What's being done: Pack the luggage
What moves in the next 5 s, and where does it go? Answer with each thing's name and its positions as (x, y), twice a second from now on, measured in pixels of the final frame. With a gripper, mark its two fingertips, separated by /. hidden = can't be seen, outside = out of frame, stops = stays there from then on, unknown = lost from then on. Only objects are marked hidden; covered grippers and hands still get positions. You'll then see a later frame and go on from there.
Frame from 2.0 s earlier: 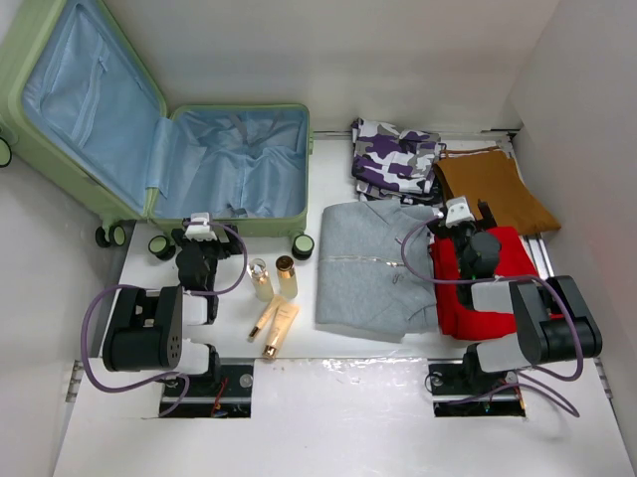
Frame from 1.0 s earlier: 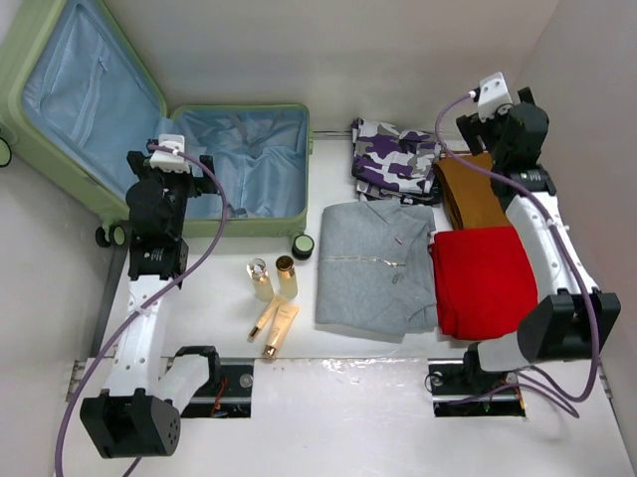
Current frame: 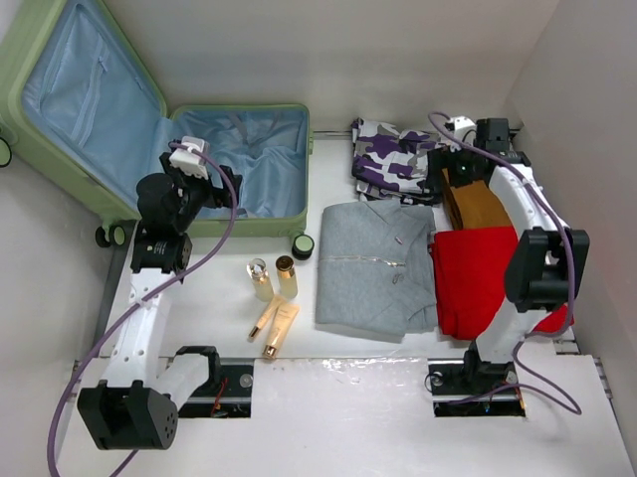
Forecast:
folded brown garment: (492, 191) (492, 191) (495, 191) (499, 190) (468, 187) (437, 184) (408, 182) (406, 178) (403, 184) (403, 189) (402, 189)
robot's left gripper: (204, 166)/(240, 175) (203, 168)/(239, 176) (202, 168)/(238, 176) (205, 169)/(235, 176) (258, 160)/(268, 165) (331, 171)/(347, 181) (354, 178)/(375, 181) (354, 192)/(374, 184) (365, 182)/(377, 167) (356, 197)/(372, 183) (356, 195)/(374, 184)
robot's right gripper: (427, 186)/(455, 178) (441, 203)/(470, 190) (455, 219)/(480, 204) (469, 207)/(471, 206) (480, 173)/(483, 172) (450, 156)/(453, 155) (383, 187)/(385, 187) (379, 180)/(381, 180) (375, 191)/(376, 190) (359, 199)/(374, 188) (435, 169)/(459, 161)

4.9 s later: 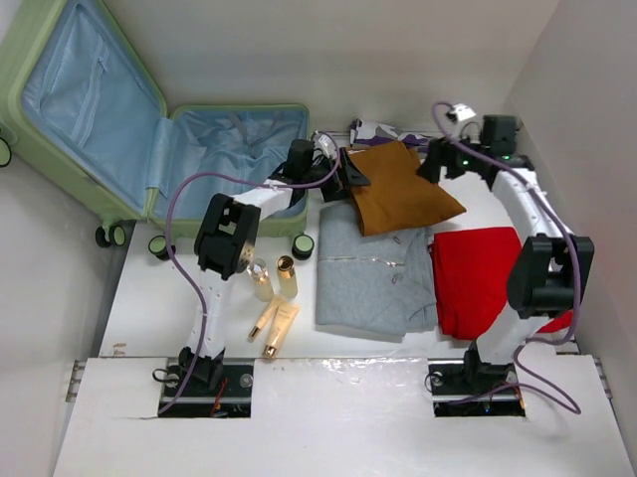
folded brown garment: (402, 189) (401, 192) (400, 191) (399, 181) (377, 154) (315, 138) (243, 125) (267, 126) (250, 156) (242, 166) (242, 164)
robot's left gripper: (352, 194)/(370, 182) (364, 203)/(384, 193) (378, 195)/(383, 192) (378, 185)/(381, 185) (362, 157)/(365, 159) (308, 121)/(312, 123) (233, 126)/(238, 127) (262, 127)/(266, 129) (239, 167)/(241, 167) (204, 180)/(226, 175) (219, 159)/(223, 159)
robot's right gripper: (417, 172)/(438, 163) (428, 196)/(446, 191) (425, 201)/(427, 200) (452, 180)/(461, 176) (479, 174)/(500, 169) (480, 183)/(502, 178) (450, 186)/(470, 178) (446, 187)/(466, 178) (436, 191)/(454, 183) (419, 188)/(437, 178) (415, 195)/(433, 184)

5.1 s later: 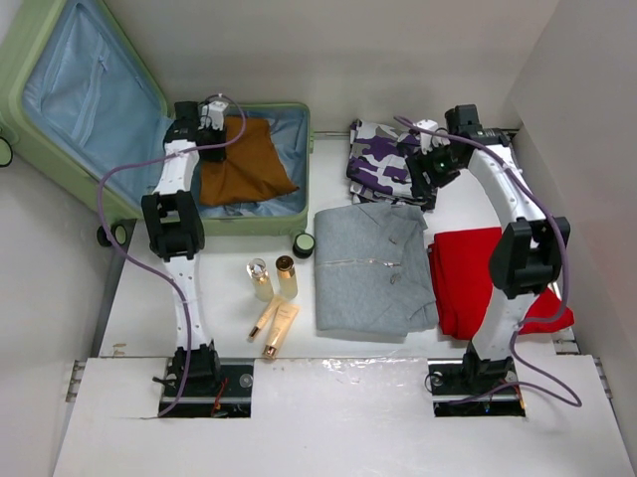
folded brown garment: (242, 163) (242, 159) (236, 166) (235, 166) (231, 164) (226, 164) (214, 167) stops
purple camouflage garment: (394, 165) (394, 165) (394, 165) (394, 165) (394, 165) (394, 165) (394, 165) (394, 165) (391, 164) (380, 164) (383, 152)
robot's left gripper: (221, 155)/(226, 156) (207, 136)/(230, 145) (172, 85)/(210, 93) (245, 163)/(270, 182) (245, 170)/(268, 194) (249, 192)/(250, 194) (218, 184)/(225, 197) (201, 152)/(226, 179) (207, 150)/(237, 173) (214, 145)/(245, 166) (255, 150)/(282, 170)
robot's right gripper: (413, 195)/(430, 184) (403, 197)/(420, 185) (396, 194)/(413, 181) (395, 200)/(412, 187) (400, 204)/(417, 191) (414, 200)/(432, 190) (435, 172)/(458, 170) (420, 170)/(443, 173) (411, 170)/(429, 174) (407, 165)/(409, 166) (402, 132)/(405, 132)

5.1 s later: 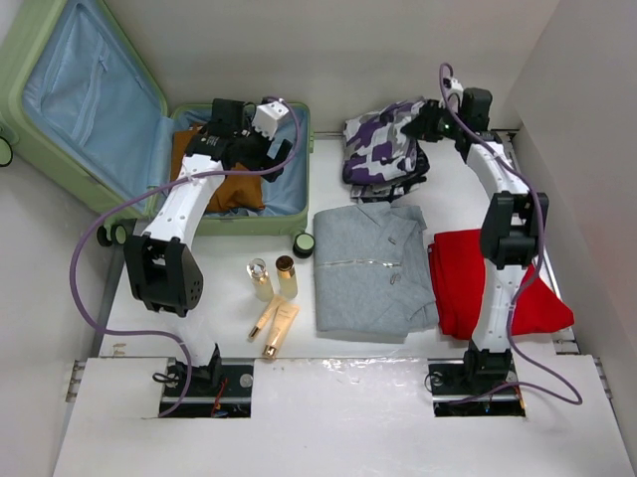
purple camouflage garment: (384, 150) (390, 141) (370, 105) (316, 113) (263, 156) stops
robot's left gripper: (255, 150)/(282, 170) (247, 155)/(276, 174) (213, 170)/(248, 182) (161, 197)/(200, 198) (156, 200)/(196, 201) (157, 199)/(197, 200) (156, 194)/(195, 197) (165, 186)/(205, 192) (161, 202)/(202, 208) (156, 208)/(198, 212) (156, 209)/(198, 214)
robot's right gripper: (403, 128)/(405, 129) (407, 110)/(410, 111) (380, 88)/(385, 87) (279, 52)/(284, 50) (288, 144)/(292, 144) (284, 139)/(309, 129) (347, 113)/(378, 93) (364, 249)/(382, 219) (302, 288)/(310, 252) (278, 283)/(285, 248) (277, 282)/(281, 258)

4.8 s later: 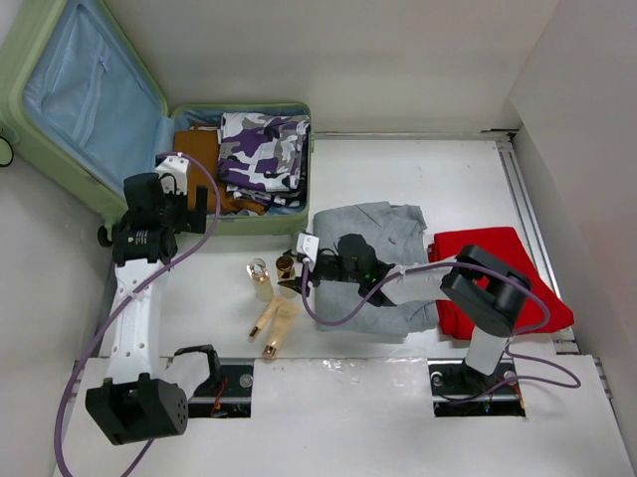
frosted bottle with gold cap: (287, 276) (286, 277) (292, 227) (277, 195) (267, 197) (262, 211) stops
frosted pump bottle with clear cap: (261, 279) (261, 279) (261, 279) (261, 279) (261, 279) (261, 279) (261, 279) (261, 279) (260, 277) (257, 271) (252, 256)
robot's left gripper: (156, 209)/(198, 214) (156, 210)/(198, 215) (154, 210)/(196, 215) (150, 211)/(191, 215) (144, 209)/(185, 212) (144, 209)/(185, 213) (145, 209)/(186, 213) (141, 207)/(183, 209) (140, 212)/(183, 214) stops
robot's right gripper: (277, 282)/(282, 255) (277, 283)/(279, 265) (281, 242)/(285, 224) (263, 160)/(272, 144) (277, 192)/(283, 177) (265, 208)/(274, 183) (261, 194)/(270, 158) (275, 289)/(273, 256) (260, 290)/(260, 264) (254, 284)/(254, 270) (244, 238)/(247, 222)

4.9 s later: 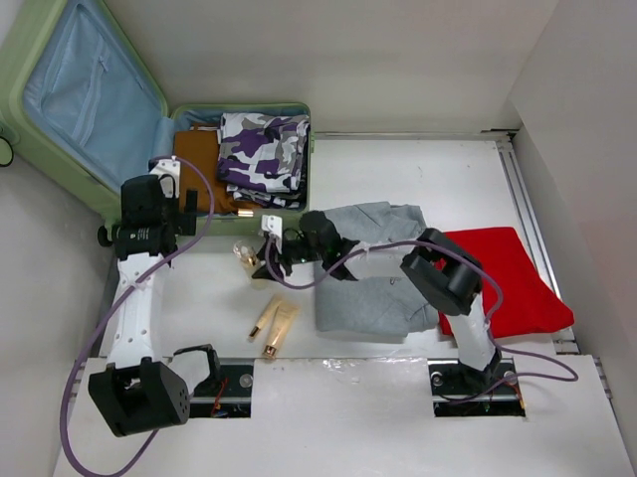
frosted pump bottle with clear cap: (252, 264) (252, 237) (253, 210) (255, 204) (260, 203) (265, 203) stops
slim beige cosmetic tube: (265, 317) (265, 317) (265, 317) (265, 317) (265, 317) (265, 317) (265, 317) (265, 317) (267, 317) (256, 295) hidden
robot's left gripper: (140, 217)/(183, 219) (144, 217)/(186, 220) (146, 215)/(187, 217) (148, 214)/(189, 216) (151, 213)/(191, 216) (177, 202)/(211, 211) (257, 259)/(273, 290) (261, 289)/(274, 319) (263, 299)/(273, 316) (256, 281)/(258, 284) (234, 212)/(236, 215)
robot's right gripper: (251, 274)/(252, 260) (248, 162)/(258, 145) (271, 204)/(275, 190) (265, 207)/(270, 189) (262, 206)/(264, 191) (249, 210)/(252, 199) (346, 164)/(369, 149) (374, 207)/(398, 193) (394, 200)/(421, 188) (401, 197)/(428, 185) (378, 188)/(402, 172)

